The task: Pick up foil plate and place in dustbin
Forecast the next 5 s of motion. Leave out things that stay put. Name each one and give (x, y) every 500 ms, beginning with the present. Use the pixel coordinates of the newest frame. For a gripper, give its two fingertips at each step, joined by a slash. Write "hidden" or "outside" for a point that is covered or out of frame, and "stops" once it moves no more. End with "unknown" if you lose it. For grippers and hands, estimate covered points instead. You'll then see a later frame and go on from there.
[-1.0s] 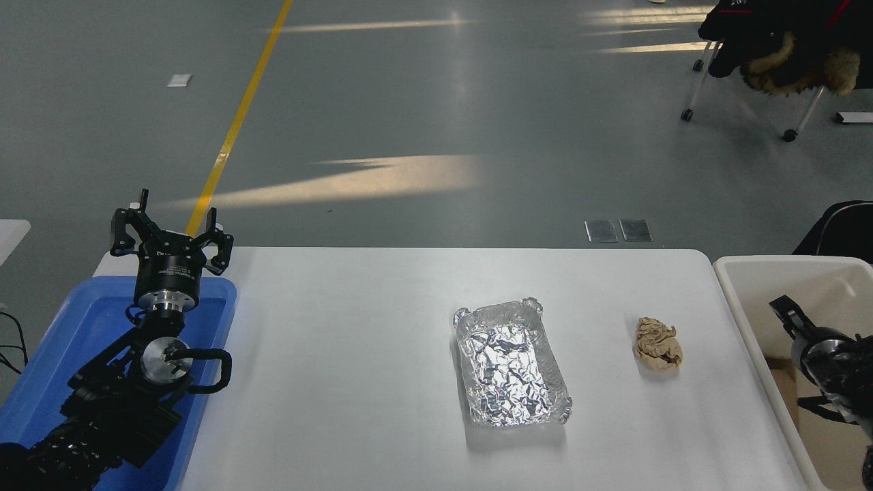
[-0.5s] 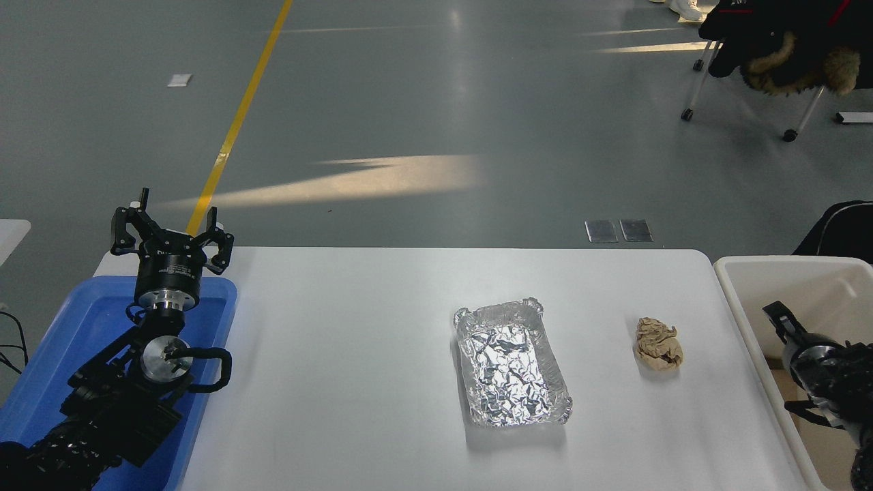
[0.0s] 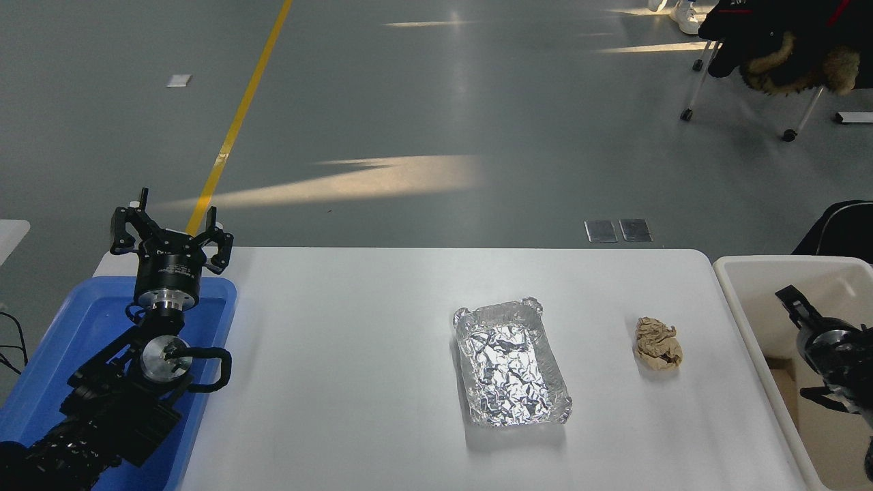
aluminium foil tray: (510, 364) (510, 364) (510, 364) (510, 364) (510, 364) (510, 364) (510, 364) (510, 364) (512, 362) (523, 341) (562, 279)
robot's right gripper: (796, 301)/(831, 347) (777, 281)/(818, 325) (655, 242)/(718, 267) (549, 234)/(630, 243) (536, 231)/(623, 239) (530, 286)/(594, 296) (516, 323)/(570, 332) (524, 347)/(572, 352) (554, 364)/(556, 364) (550, 354)/(550, 354) (616, 281)/(616, 281)

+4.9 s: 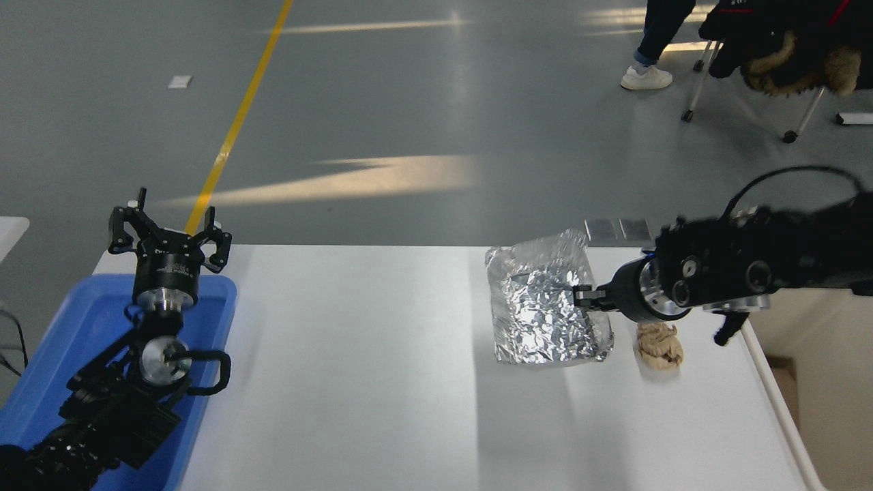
aluminium foil tray: (547, 300) (609, 214) (734, 195) (801, 261) (839, 323) (816, 367) hidden hidden hidden hidden hidden
robot's right gripper: (592, 303)/(592, 303) (666, 213)/(666, 213) (771, 214)/(771, 214) outside outside (854, 374)/outside (842, 318)/outside (765, 218)/(808, 256) (631, 243)/(684, 275) (575, 267)/(645, 296) (628, 279)/(701, 323)

